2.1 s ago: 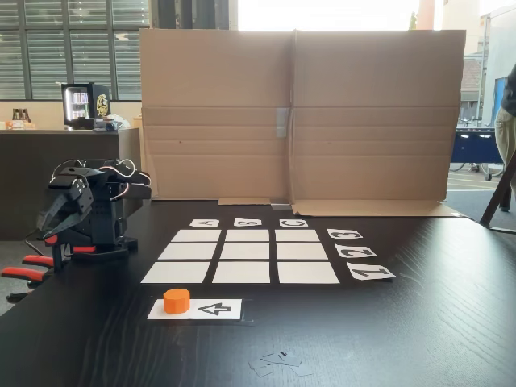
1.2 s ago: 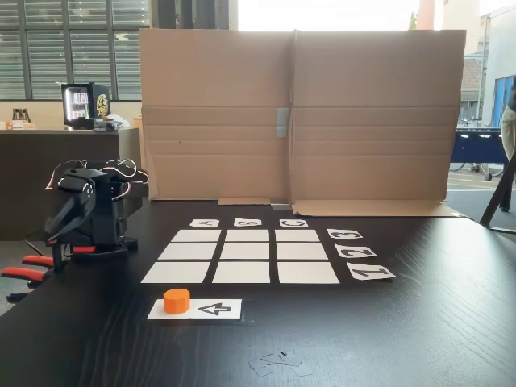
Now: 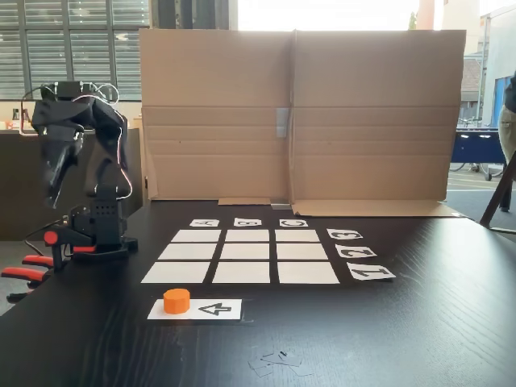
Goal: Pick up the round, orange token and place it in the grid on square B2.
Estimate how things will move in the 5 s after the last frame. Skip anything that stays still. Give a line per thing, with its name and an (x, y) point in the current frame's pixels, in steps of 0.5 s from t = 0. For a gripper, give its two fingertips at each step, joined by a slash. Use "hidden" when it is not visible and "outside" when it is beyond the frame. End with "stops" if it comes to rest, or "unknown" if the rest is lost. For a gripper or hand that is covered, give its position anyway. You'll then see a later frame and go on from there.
round orange token: (177, 301) (177, 301) (177, 301) (177, 301) (177, 301) (177, 301) (177, 301) (177, 301) (177, 294) (189, 259) (207, 209)
black robot gripper: (53, 208)/(49, 202) (82, 214)/(114, 210) (109, 234)/(172, 193) (128, 252)/(205, 189) (141, 269)/(222, 210) (154, 285)/(238, 236) (160, 293)/(246, 251) (163, 298)/(216, 287) (164, 292)/(194, 298) (177, 261)/(204, 261) (198, 215)/(221, 209)

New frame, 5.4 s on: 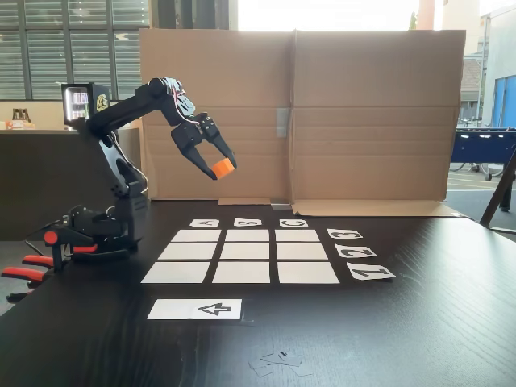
round orange token: (223, 168) (231, 190) (238, 217) (242, 236) (244, 244) stops
black robot gripper: (215, 179)/(235, 167) (223, 198)/(241, 188) (229, 224)/(249, 217) (233, 242)/(253, 237) (235, 249)/(258, 237) (235, 250)/(277, 207) (193, 218)/(226, 159) (123, 165)/(127, 101) (69, 210)/(64, 185) (37, 237)/(26, 236) (36, 238)/(26, 236)

